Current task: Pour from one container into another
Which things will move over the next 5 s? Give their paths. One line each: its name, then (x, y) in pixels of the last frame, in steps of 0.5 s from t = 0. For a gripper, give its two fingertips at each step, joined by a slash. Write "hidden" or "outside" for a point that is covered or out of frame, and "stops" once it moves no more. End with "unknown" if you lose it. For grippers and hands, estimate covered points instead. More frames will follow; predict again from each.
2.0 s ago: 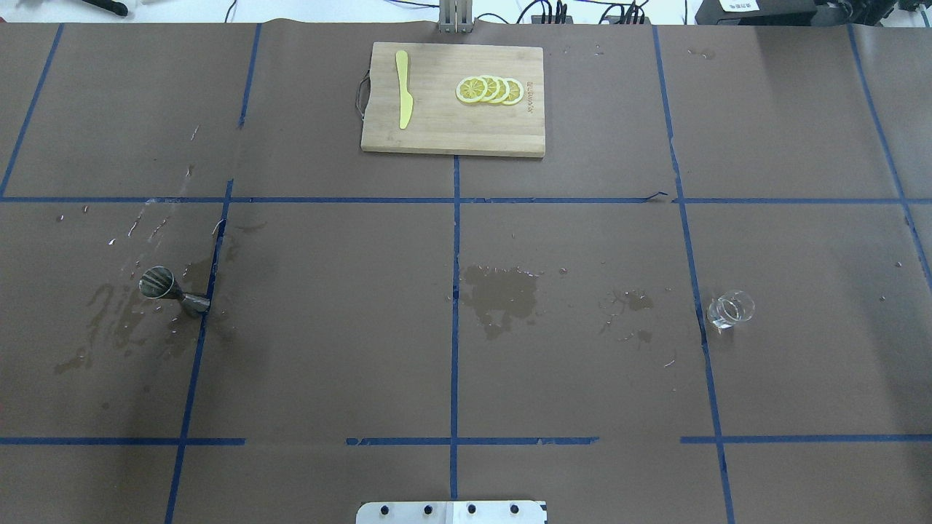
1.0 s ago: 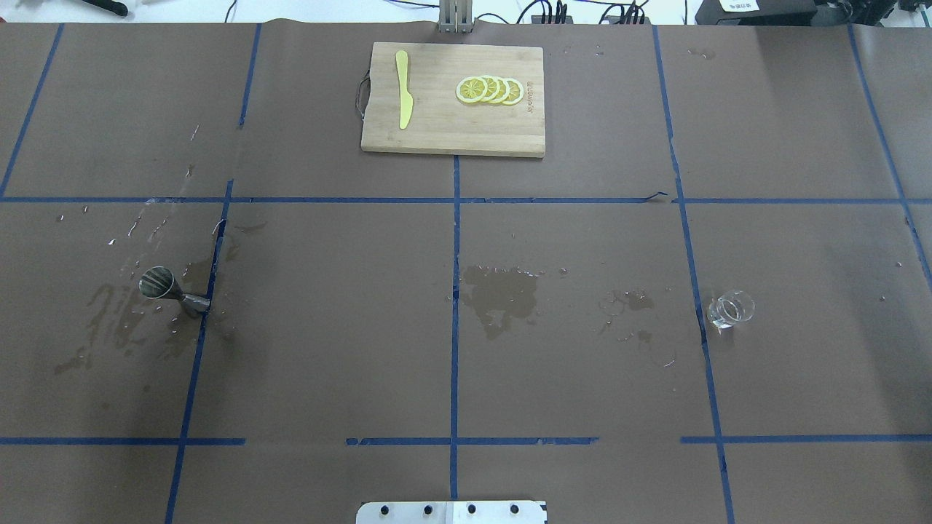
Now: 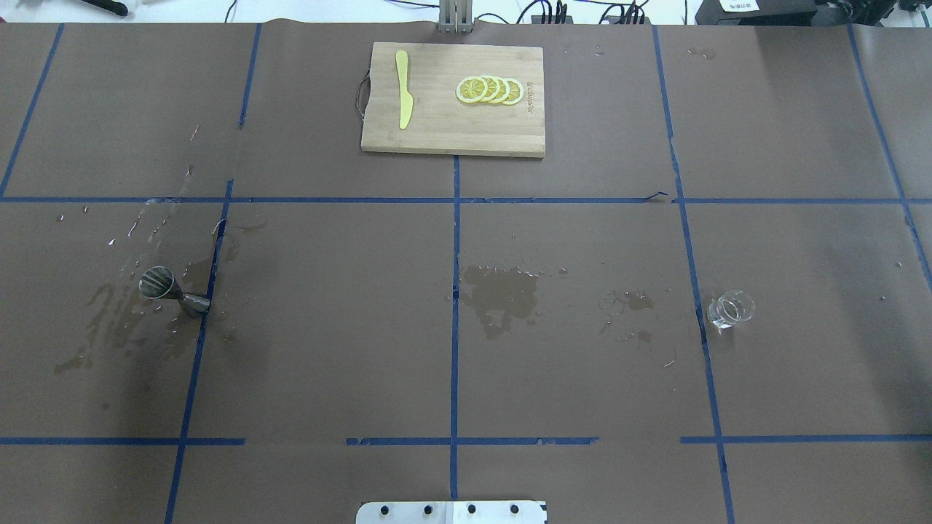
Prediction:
robot's left gripper: outside outside outside outside/(21, 134) (67, 149)/(113, 176) (126, 225)/(175, 245) (132, 265)/(183, 281) (135, 277)/(185, 293) (148, 286)/(198, 302) (160, 289)/(202, 303) (173, 289)/(196, 296)

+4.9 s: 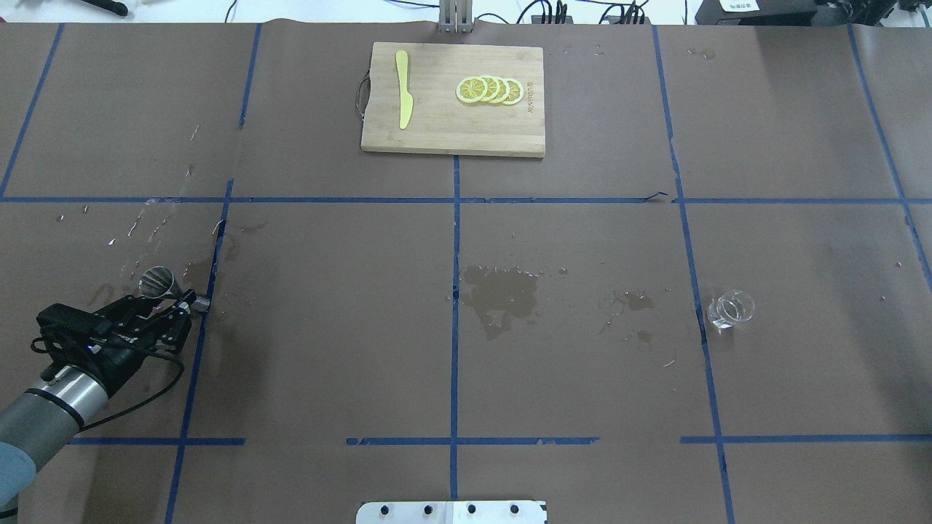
steel double-cone jigger: (173, 291) (173, 291) (173, 291) (173, 289) (171, 286) (182, 284) (207, 285) (276, 270) (383, 242) (476, 220) (473, 226)
robot's left gripper: (173, 289)/(196, 297) (172, 287)/(195, 295) (174, 287)/(198, 294) (178, 288)/(199, 295) (181, 287)/(192, 291) (187, 288)/(198, 294) (218, 293)/(226, 302) (281, 271)/(286, 283) (399, 243)/(404, 256) (482, 229)/(487, 242) (499, 239)/(502, 252)

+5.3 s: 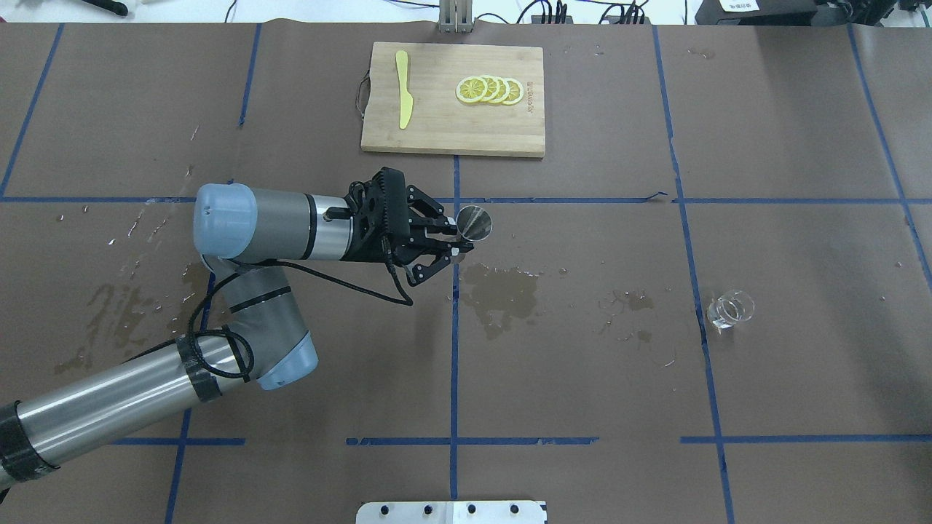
robot's left gripper: (479, 239)/(481, 253) (463, 238)/(464, 252) stops
robot's right gripper: outside (912, 167)/outside (821, 209)/(883, 222) (778, 240)/(838, 254) (751, 265)/(810, 276) (729, 274)/(788, 281) (717, 282)/(774, 287) (706, 290)/(763, 294) (704, 298)/(761, 300) (701, 304)/(756, 305) (704, 304)/(749, 305)

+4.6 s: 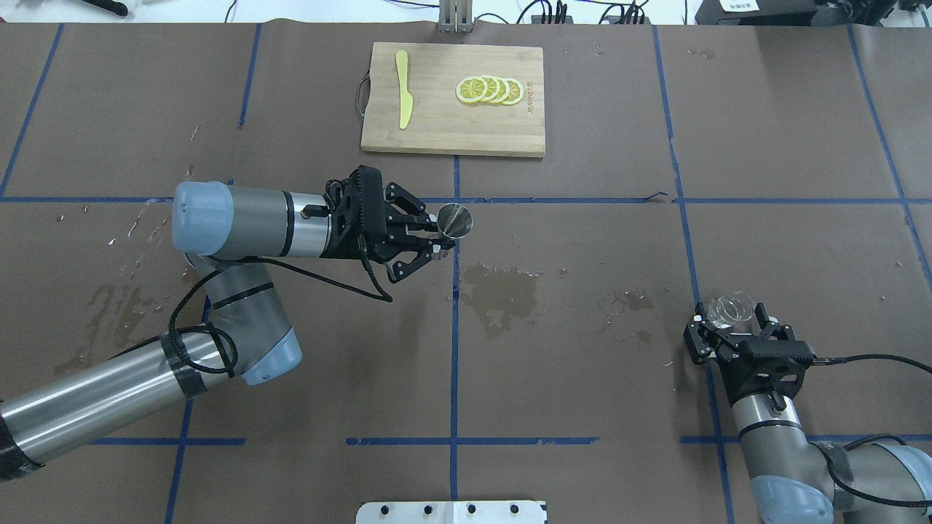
small clear glass cup: (730, 310) (730, 309) (732, 306) (730, 295) (717, 271) (658, 224) (574, 183) (530, 181) (508, 198) (494, 212) (490, 213)
robot's right gripper: (700, 305)/(756, 306) (710, 302)/(740, 303) (711, 298)/(741, 299) (709, 284)/(741, 284) (697, 265)/(730, 260) (638, 215)/(670, 207) (550, 186)/(582, 174) (514, 191)/(547, 176) (496, 206)/(528, 190) (487, 221)/(518, 202) (487, 222)/(514, 200)

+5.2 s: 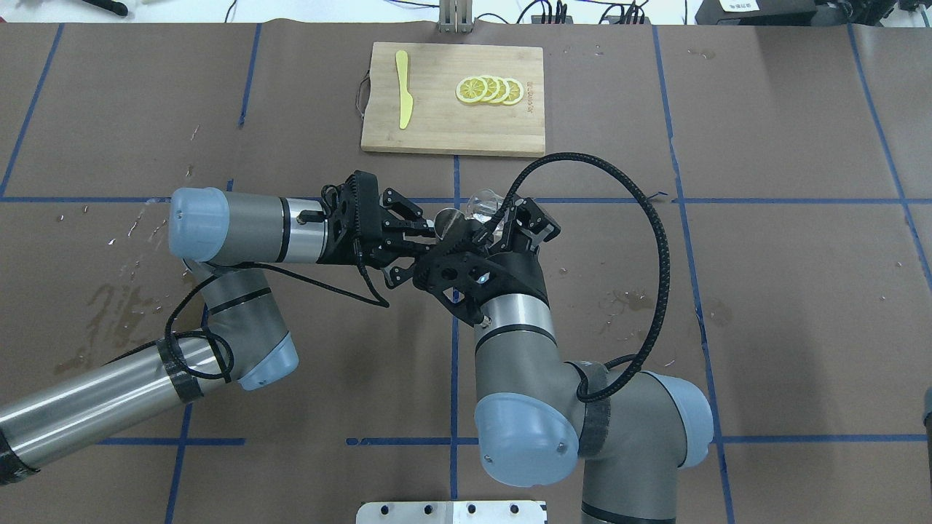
steel double-cone jigger: (447, 234) (447, 234) (447, 234) (447, 234) (447, 234) (447, 234) (447, 234) (447, 234) (447, 234) (446, 233) (425, 228)
small clear glass cup: (489, 211) (486, 209) (482, 208) (481, 207) (480, 204) (479, 202) (479, 200) (479, 194) (482, 181) (507, 157) (525, 142)
robot's right gripper: (485, 219)/(511, 196) (489, 216)/(511, 191) (489, 213)/(506, 186) (492, 211)/(506, 182) (493, 208)/(503, 178) (491, 206)/(500, 175) (493, 205)/(499, 174) (490, 200)/(499, 168) (483, 188)/(503, 159) (504, 166)/(531, 140) (526, 148)/(557, 124)

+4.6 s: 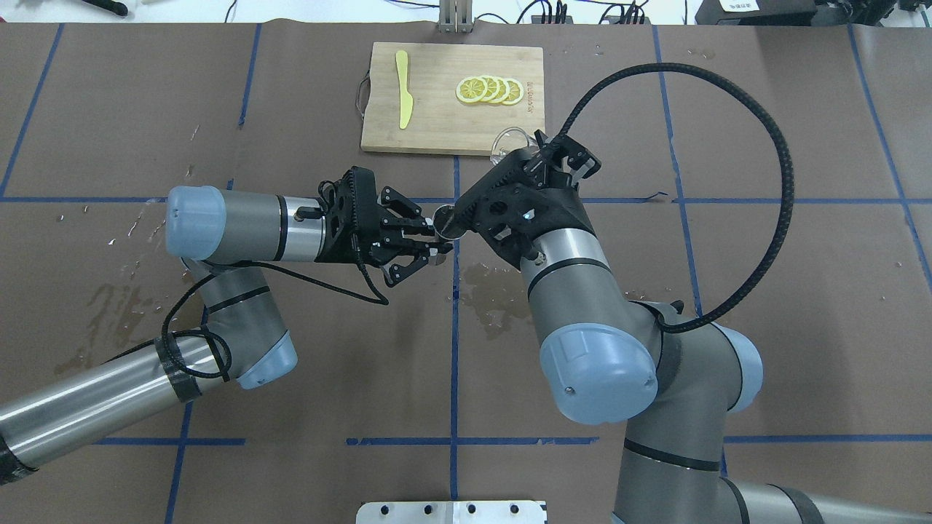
steel double-cone jigger: (446, 233) (418, 227) (391, 220) (352, 221) (268, 248) (183, 258) (142, 247) (139, 265) (128, 269) (112, 264) (124, 274)
small clear glass cup: (514, 150) (530, 140) (545, 129) (558, 121) stops
robot's left gripper: (458, 240)/(460, 253) (455, 236)/(457, 249) (427, 224)/(429, 237) (371, 228)/(373, 241) (294, 255)/(296, 268) (199, 266)/(202, 279) (161, 246)/(166, 257) (162, 268)/(167, 277) (146, 275)/(154, 282) (128, 261)/(138, 267) (138, 273)/(148, 278)
robot's right gripper: (509, 162)/(538, 136) (532, 144)/(563, 121) (543, 138)/(574, 115) (549, 130)/(581, 107) stops

